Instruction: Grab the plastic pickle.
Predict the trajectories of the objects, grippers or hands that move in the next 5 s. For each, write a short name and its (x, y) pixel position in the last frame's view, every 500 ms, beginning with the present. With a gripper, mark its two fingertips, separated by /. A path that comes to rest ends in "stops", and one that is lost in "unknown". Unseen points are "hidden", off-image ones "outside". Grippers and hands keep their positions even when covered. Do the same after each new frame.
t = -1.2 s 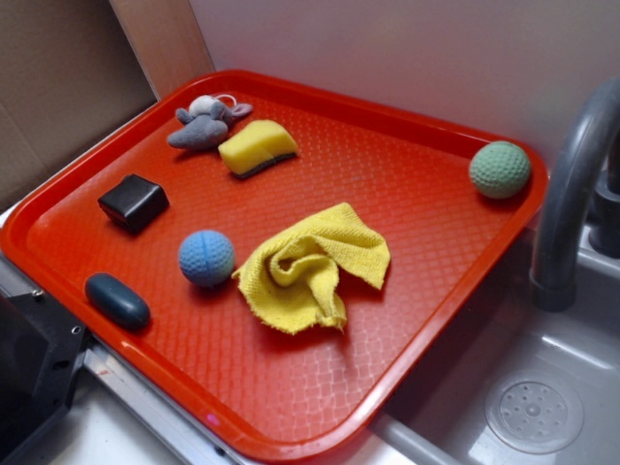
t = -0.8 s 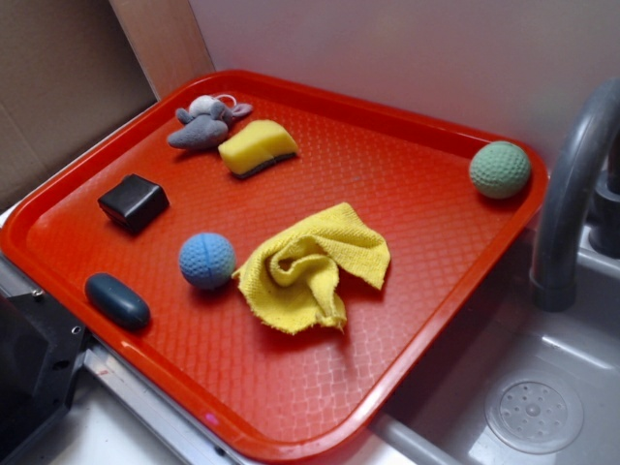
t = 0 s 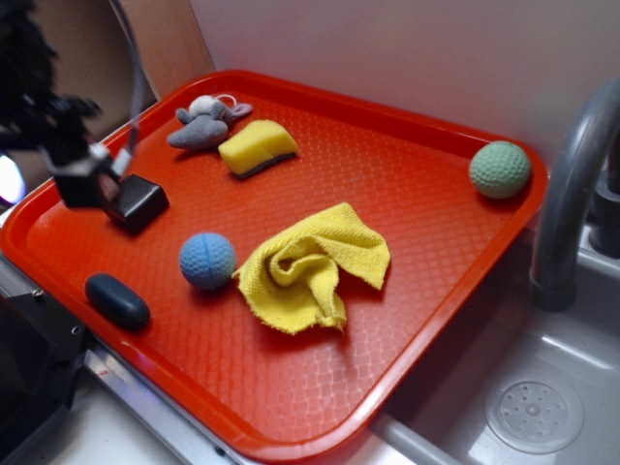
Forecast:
dark green plastic pickle: (117, 301) (117, 301) (117, 301) (124, 303) (152, 311) (162, 315) (161, 316) (156, 323) stops
blue dimpled ball: (207, 261) (207, 261) (207, 261) (207, 262) (207, 270) (194, 273) (182, 273) (181, 280) (177, 281) (181, 282) (184, 282)
robot's right gripper: (17, 189)/(98, 189) (63, 238)/(130, 235) (64, 238)/(131, 234) (92, 288)/(152, 282) (134, 277)/(163, 278) (111, 183)/(142, 208) (167, 208)/(155, 260) (184, 254)/(158, 311) (159, 225)/(136, 283) (79, 243)/(56, 302) (127, 283)/(119, 339)

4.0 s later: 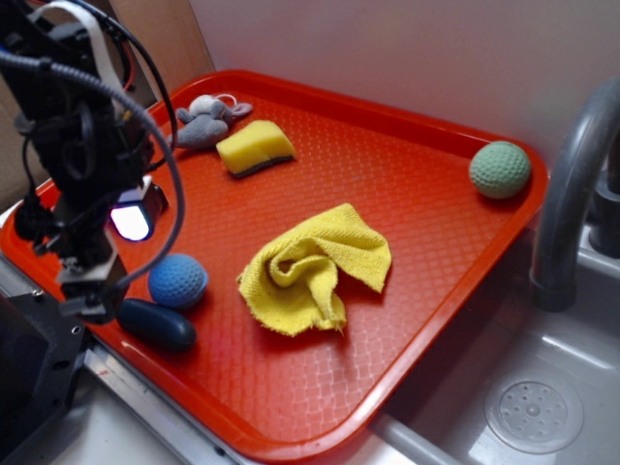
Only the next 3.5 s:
dark green plastic pickle: (156, 324) (158, 324) (159, 325) (161, 326) (168, 313) (184, 292) (148, 289) (109, 200)
blue dimpled ball: (177, 281) (181, 282) (184, 282) (187, 283) (200, 273) (211, 258) (172, 252) (134, 161)
robot's right gripper: (159, 225)/(136, 283) (79, 243)/(56, 302) (127, 283)/(119, 339) (172, 288)/(168, 342) (201, 281)/(200, 339) (203, 276)/(206, 320) (156, 289)/(173, 328) (106, 186)/(127, 215)

